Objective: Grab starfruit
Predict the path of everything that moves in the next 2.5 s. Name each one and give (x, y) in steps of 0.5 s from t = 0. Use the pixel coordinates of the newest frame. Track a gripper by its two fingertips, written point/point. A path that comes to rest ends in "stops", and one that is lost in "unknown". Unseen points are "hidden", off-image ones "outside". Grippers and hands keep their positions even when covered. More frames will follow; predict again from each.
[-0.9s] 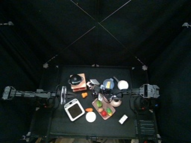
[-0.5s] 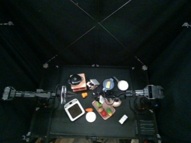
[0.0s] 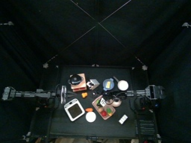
robot's right gripper: (96, 105)/(99, 101) (100, 103)/(104, 100) (98, 104)/(102, 101) (98, 105)/(102, 101) (96, 105)/(101, 102) (96, 106)/(101, 102)

